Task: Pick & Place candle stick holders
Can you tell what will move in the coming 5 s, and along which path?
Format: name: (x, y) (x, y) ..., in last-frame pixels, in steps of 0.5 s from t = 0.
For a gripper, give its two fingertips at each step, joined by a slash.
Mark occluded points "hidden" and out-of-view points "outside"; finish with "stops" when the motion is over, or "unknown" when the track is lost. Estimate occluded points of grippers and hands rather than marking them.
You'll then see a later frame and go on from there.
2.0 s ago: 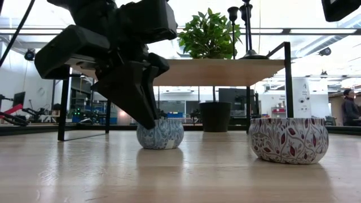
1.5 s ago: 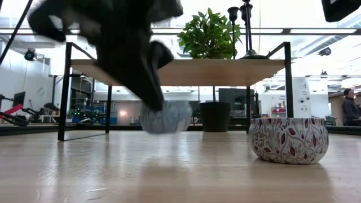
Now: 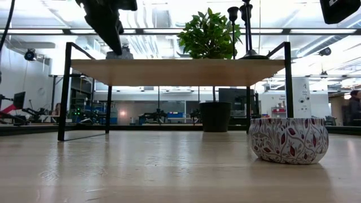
red and white floral candle holder: (289, 140) (289, 140) (289, 140) (289, 140) (289, 140) (289, 140) (289, 140) (258, 123) (218, 86) (129, 12) (118, 32)
robot's left gripper: (121, 51)/(121, 51) (126, 50)/(126, 50) (127, 51)/(126, 50) (154, 3)/(154, 1) outside (259, 56)/(257, 46) (269, 113)/(269, 113) (256, 124)/(255, 124) (215, 69)/(215, 69) outside (119, 17)/(119, 17)

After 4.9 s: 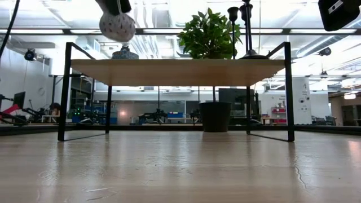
red and white floral candle holder: (117, 27) (123, 50) (123, 52) (135, 40) (130, 40) (114, 48) (115, 51) stops
robot's left gripper: (117, 12)/(117, 12) (123, 39)/(123, 39) (125, 42)/(125, 42) (129, 28)/(129, 28) (130, 36)/(130, 36) (117, 34)/(117, 33) (117, 40)/(116, 39) (120, 43)/(119, 40) (120, 22)/(119, 17) outside (67, 2)/(67, 2)

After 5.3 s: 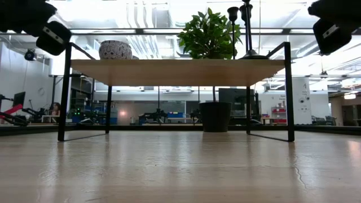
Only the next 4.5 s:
robot's left gripper: (54, 6)/(54, 6) (44, 28)/(43, 27) (45, 30)/(45, 29) (43, 28)/(43, 28) (51, 27)/(50, 27) stops
robot's right gripper: (310, 8)/(310, 8) (315, 25)/(315, 25) outside (320, 20)/(320, 20) (323, 22)/(322, 22) (322, 25)/(322, 25) stops

